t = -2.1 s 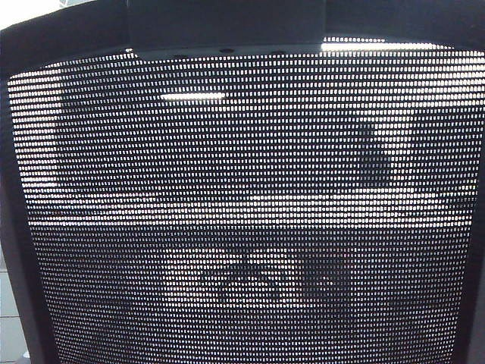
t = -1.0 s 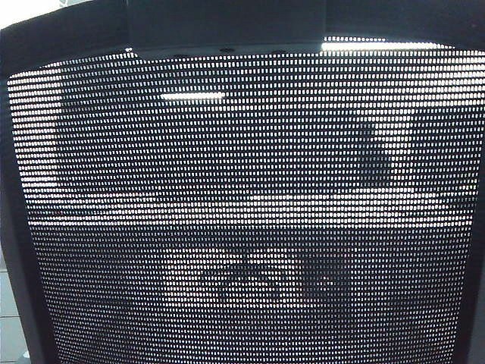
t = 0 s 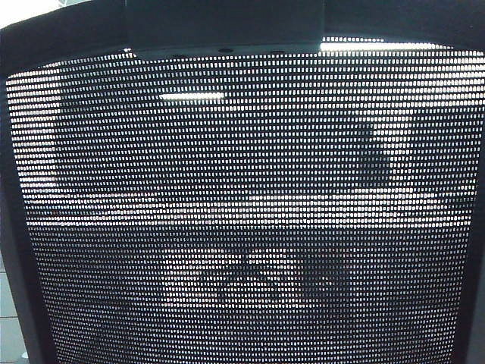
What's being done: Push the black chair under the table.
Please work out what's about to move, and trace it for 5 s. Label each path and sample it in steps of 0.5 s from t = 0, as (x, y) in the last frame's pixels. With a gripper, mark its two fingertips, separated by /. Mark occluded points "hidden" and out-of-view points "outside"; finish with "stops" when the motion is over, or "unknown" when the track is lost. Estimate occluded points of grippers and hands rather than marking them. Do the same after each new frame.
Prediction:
black mesh office chair: (244, 184) (244, 184) (244, 184) (244, 184) (244, 187) (244, 192) (245, 195) (250, 199) (259, 200) (264, 201) (268, 203)
robot's left gripper: outside outside outside (4, 76)/(4, 76) (24, 87)/(24, 87) (53, 97)/(53, 97) (83, 123)/(83, 123) (112, 134)/(112, 134) (129, 138)/(129, 138) (146, 138)/(146, 138) (151, 140)/(151, 140)
robot's right gripper: outside outside outside (478, 52)/(478, 52) (446, 75)/(446, 75) (413, 97)/(413, 97) (386, 114)/(386, 114) (375, 122)/(375, 122) (363, 125)/(363, 125) (357, 129)/(357, 129) (354, 134)/(354, 134)

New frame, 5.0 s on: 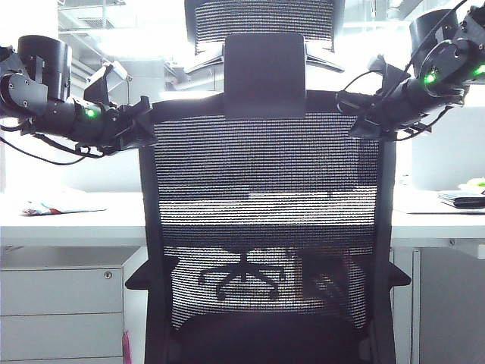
robot's left gripper: (150, 140)/(150, 140) (155, 136)/(155, 136) (129, 101)/(129, 101) (33, 33)/(33, 33) outside outside outside outside outside stops
robot's right gripper: (354, 134)/(354, 134) (357, 135)/(357, 135) (366, 109)/(366, 109) (448, 22)/(448, 22) (466, 19)/(466, 19) stops

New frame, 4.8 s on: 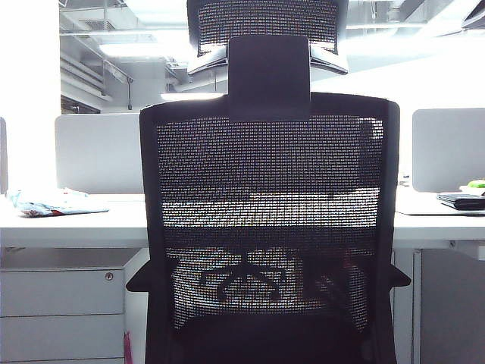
robot's right gripper: (467, 19)/(467, 19) (467, 19)/(467, 19) (467, 19)/(467, 19) (467, 19)/(467, 19) outside outside outside outside outside stops

